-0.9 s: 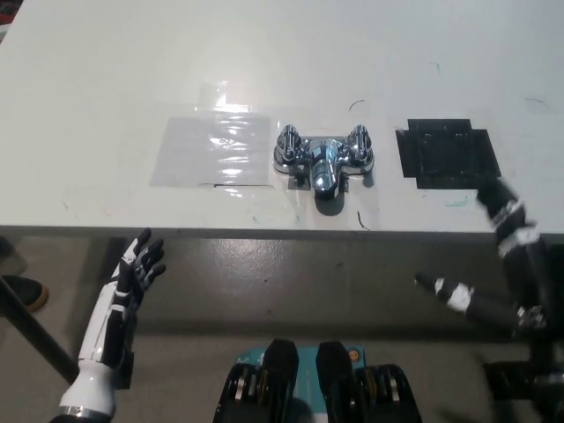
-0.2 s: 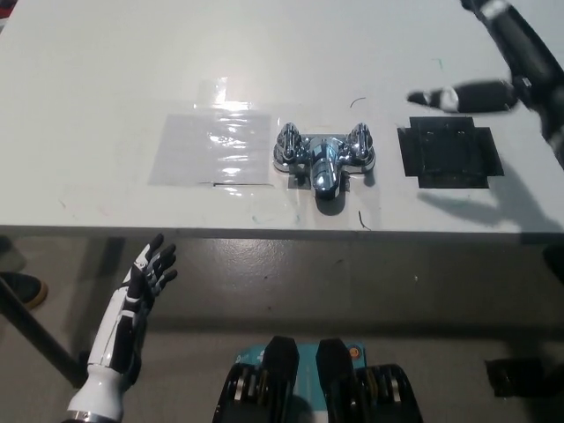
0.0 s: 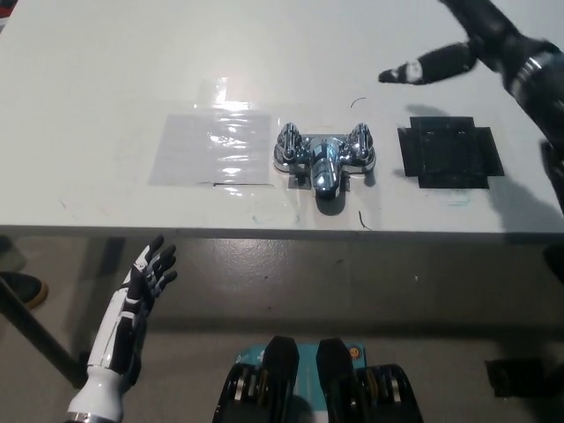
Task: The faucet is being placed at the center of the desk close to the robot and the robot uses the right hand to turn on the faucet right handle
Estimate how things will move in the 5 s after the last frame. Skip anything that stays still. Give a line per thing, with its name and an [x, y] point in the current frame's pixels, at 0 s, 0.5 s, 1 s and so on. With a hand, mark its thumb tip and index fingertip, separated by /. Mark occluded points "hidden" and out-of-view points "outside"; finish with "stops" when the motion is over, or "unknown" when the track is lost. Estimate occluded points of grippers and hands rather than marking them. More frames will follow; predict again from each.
left robot hand: [134, 266]/[161, 236] [134, 278]/[160, 248] [131, 276]/[159, 245] [130, 274]/[158, 243] [130, 272]/[157, 240] [130, 268]/[157, 235] [129, 266]/[157, 233] [129, 265]/[157, 232] [129, 263]/[157, 230] [128, 261]/[156, 229] [127, 258]/[155, 226]
right robot hand: [379, 78]/[412, 0] [352, 101]/[342, 18] [354, 80]/[339, 3] [343, 91]/[328, 15] [343, 115]/[330, 44] [351, 132]/[339, 63] [355, 147]/[345, 80] [355, 153]/[345, 93] [352, 158]/[345, 102] [351, 156]/[356, 98] [360, 151]/[374, 92]

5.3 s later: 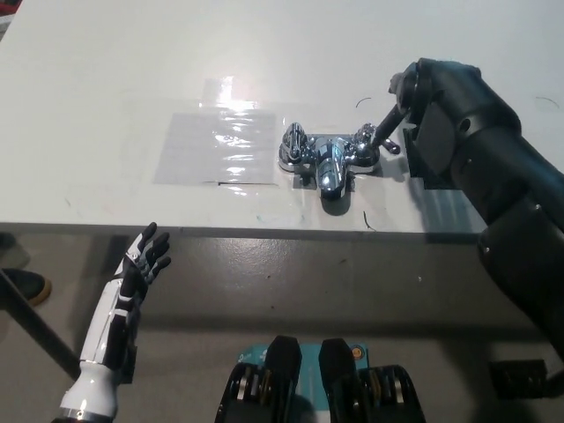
chrome faucet lever handle: [377, 137] [380, 134] [381, 128] stops
left robot hand: [126, 256]/[154, 224] [125, 252]/[154, 220] [125, 251]/[154, 219] [127, 251]/[155, 219] [129, 255]/[156, 223] [131, 258]/[158, 227] [126, 236]/[153, 204] [120, 206]/[146, 174] [119, 201]/[146, 168] [116, 207]/[144, 175] [115, 221]/[143, 189]
right robot hand: [373, 146]/[389, 91] [379, 154]/[401, 97] [385, 140]/[408, 86] [406, 134]/[419, 75] [385, 156]/[378, 102] [391, 170]/[379, 112] outside outside [511, 222]/[561, 104] [465, 294]/[534, 159] [438, 307]/[501, 206]

